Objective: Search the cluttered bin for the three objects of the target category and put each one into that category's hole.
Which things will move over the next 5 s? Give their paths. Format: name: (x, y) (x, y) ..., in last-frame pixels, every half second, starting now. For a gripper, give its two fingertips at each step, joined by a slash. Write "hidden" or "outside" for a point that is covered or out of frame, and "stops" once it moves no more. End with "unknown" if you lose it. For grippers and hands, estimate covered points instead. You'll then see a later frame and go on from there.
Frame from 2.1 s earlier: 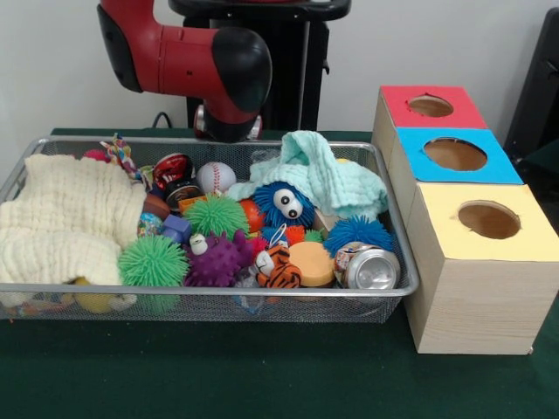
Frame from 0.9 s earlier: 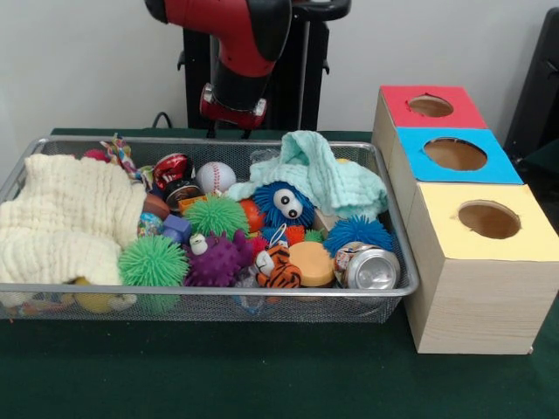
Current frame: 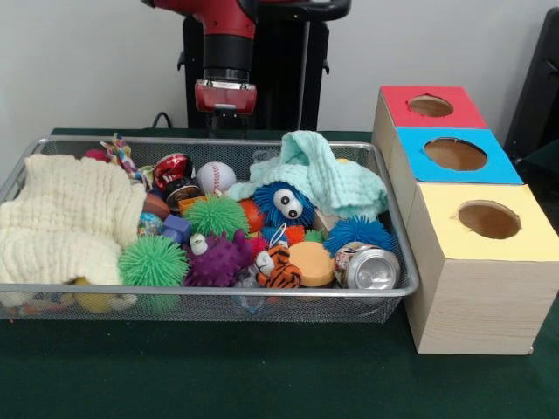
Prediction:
gripper: (234, 152)/(211, 151) (234, 153)/(211, 153) (234, 153)/(212, 153) (236, 146)/(215, 148) (241, 145)/(221, 147) (247, 139)/(228, 142) (246, 129)/(231, 135) (225, 107)/(212, 115) (229, 107)/(216, 115) (231, 111)/(218, 119) (230, 107)/(216, 113)

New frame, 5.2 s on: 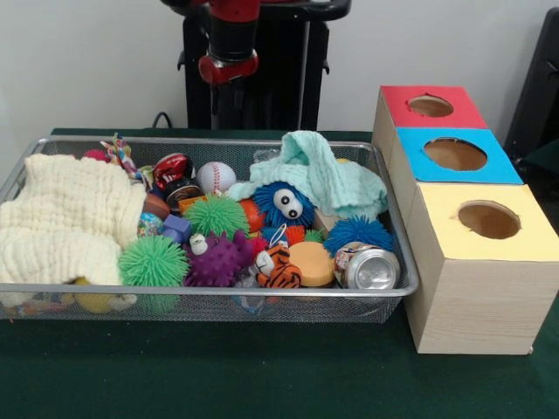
gripper: (231, 106)/(216, 112) (237, 109)/(221, 115) (243, 112)/(228, 118) (254, 113)/(240, 119) (266, 118)/(253, 125) (280, 121)/(265, 128) (282, 127)/(267, 136) (280, 131)/(265, 140) (292, 134)/(276, 143) (309, 135)/(293, 143) (315, 135)/(299, 143)

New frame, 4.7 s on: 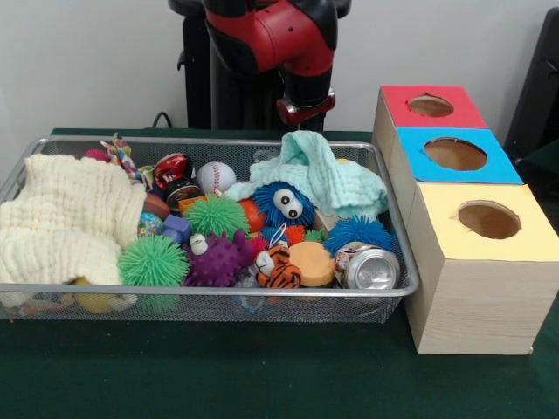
gripper: (313, 135)/(296, 143) (318, 135)/(302, 143) (301, 130)/(283, 138) (279, 122)/(262, 131) (291, 120)/(275, 130) (316, 123)/(301, 133) (319, 123)/(303, 131) (347, 121)/(329, 128) (335, 126)/(315, 131) (323, 147)/(302, 151) (304, 152)/(286, 157)

